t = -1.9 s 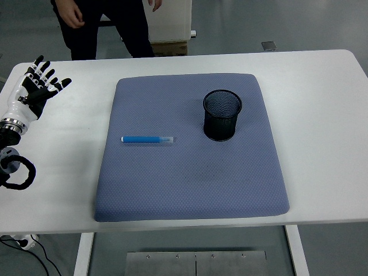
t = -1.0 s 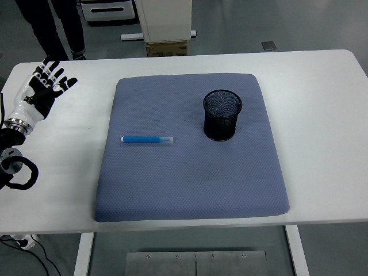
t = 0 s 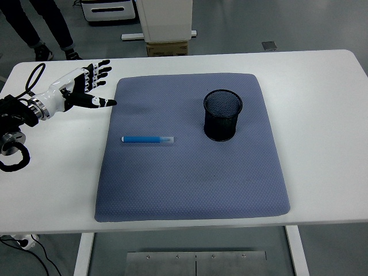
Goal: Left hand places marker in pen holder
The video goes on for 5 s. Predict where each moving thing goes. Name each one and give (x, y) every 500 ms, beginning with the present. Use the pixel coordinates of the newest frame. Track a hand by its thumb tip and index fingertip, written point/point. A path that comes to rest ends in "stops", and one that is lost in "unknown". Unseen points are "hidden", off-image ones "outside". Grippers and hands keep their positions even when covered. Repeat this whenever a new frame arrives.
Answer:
black and white robot hand: (116, 103)/(109, 61) (122, 127)/(131, 81) (129, 140)/(151, 96) (130, 151)/(160, 111) (135, 152)/(166, 114) (140, 153)/(171, 119) (144, 152)/(170, 129) (145, 150)/(168, 134) (144, 148)/(164, 136) (145, 147)/(161, 139) (147, 147)/(160, 142)

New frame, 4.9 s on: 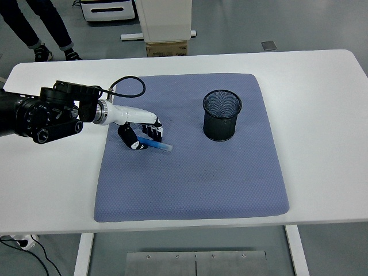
blue marker: (148, 142) (151, 143) (152, 143) (152, 143) (152, 140) (154, 134) (157, 126) (163, 114) (178, 95) (207, 89) (233, 87)
black and white robot hand: (147, 147)/(160, 141) (148, 146)/(158, 144) (148, 147)/(161, 144) (148, 146)/(159, 144) (148, 143)/(159, 142) (151, 137)/(161, 136) (155, 129)/(165, 127) (160, 117)/(171, 115) (175, 99)/(186, 94) (204, 93)/(216, 88) (230, 92)/(242, 85)

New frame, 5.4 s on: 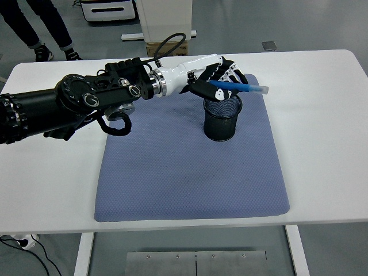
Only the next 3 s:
blue marker: (239, 87) (239, 83) (229, 92) (220, 110) (222, 117) stops
black and white robot hand: (236, 93)/(247, 83) (237, 90)/(247, 78) (236, 89)/(247, 76) (236, 81)/(245, 62) (227, 67)/(221, 23) (177, 57)/(160, 11) (132, 59)/(109, 22)

